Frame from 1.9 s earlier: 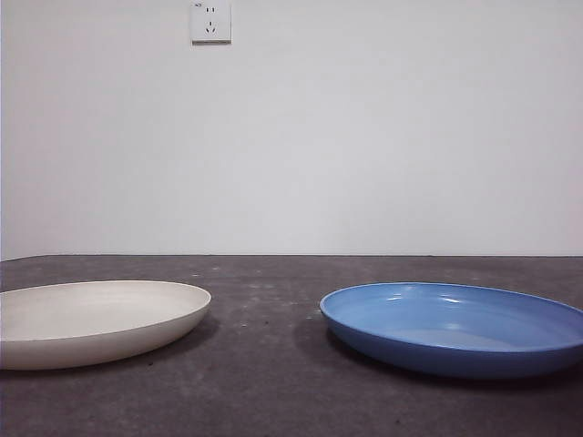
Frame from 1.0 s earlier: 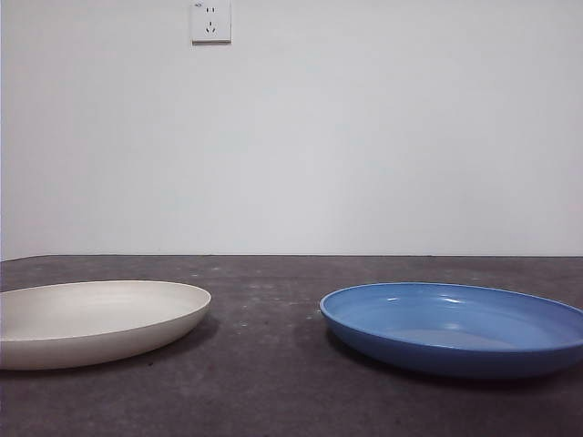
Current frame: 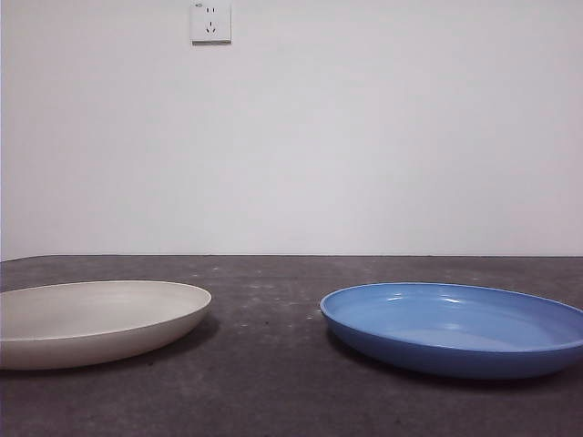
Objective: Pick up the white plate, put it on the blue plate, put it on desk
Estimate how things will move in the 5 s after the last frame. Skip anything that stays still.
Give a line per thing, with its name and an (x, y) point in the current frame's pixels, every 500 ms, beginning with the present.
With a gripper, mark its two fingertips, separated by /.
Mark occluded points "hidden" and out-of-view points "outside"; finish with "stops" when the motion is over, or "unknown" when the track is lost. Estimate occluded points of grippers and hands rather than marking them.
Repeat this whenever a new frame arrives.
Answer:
white plate: (80, 323) (80, 323) (80, 323) (80, 323) (80, 323) (80, 323) (80, 323) (80, 323) (83, 323) (88, 321) (110, 269)
left gripper: outside outside outside outside (53, 7)/(0, 44) (35, 128)/(0, 166) (39, 234)/(0, 273) (45, 269)/(0, 306) (23, 297)/(0, 318) (2, 315)/(0, 322) (10, 255)/(1, 265)

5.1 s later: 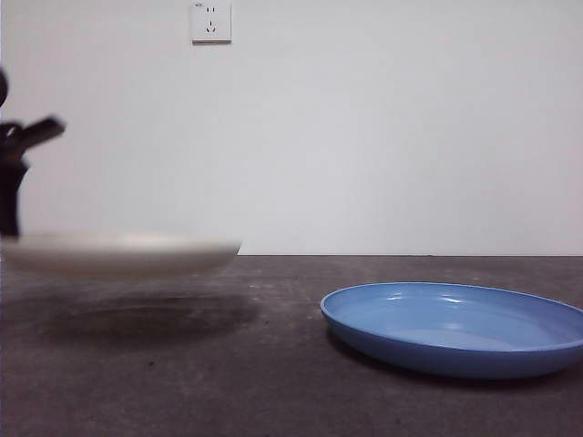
white plate: (116, 255) (225, 182) (351, 172) (452, 235) (472, 271) (463, 285) (452, 310) stops
left gripper: (13, 239)/(2, 249) (123, 170)/(103, 177) (238, 169)/(230, 186) (328, 224)/(322, 240) (348, 253)/(341, 268) (341, 260)/(330, 274) (375, 257)/(306, 289) (390, 206)/(307, 246) (381, 89)/(293, 146) (366, 0)/(281, 66) outside

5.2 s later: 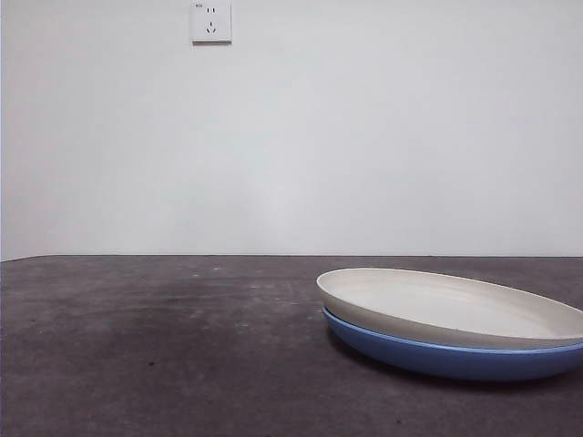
white plate: (452, 310) (452, 310) (452, 310) (452, 310) (452, 310) (452, 310) (452, 310) (449, 311) (441, 307) (427, 277) (376, 250)
blue plate: (458, 332) (458, 332) (458, 332) (458, 332) (458, 332) (458, 332) (458, 332) (456, 332) (447, 328) (435, 296) (382, 268)
right gripper: outside outside outside (544, 103)/(581, 135) (516, 198)/(581, 227) (495, 286)/(579, 312) (493, 294)/(571, 319) (517, 315)/(552, 323) (533, 318)/(544, 320) (523, 274)/(536, 276) (474, 252)/(487, 255)

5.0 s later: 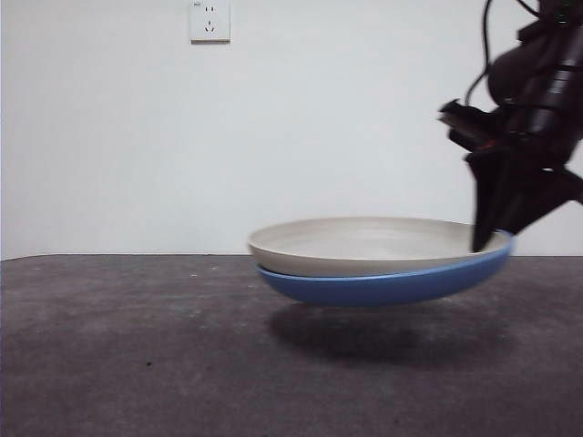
white plate: (379, 249) (312, 266) (298, 286) (297, 298) stops
blue plate: (384, 268) (318, 286) (305, 306) (302, 318) stops
right gripper: (476, 251)/(489, 254) (416, 271)/(429, 274) (402, 293)/(416, 296) (399, 308)/(414, 310) (388, 301)/(421, 316) (399, 217)/(467, 254) (440, 86)/(532, 130) outside outside outside outside

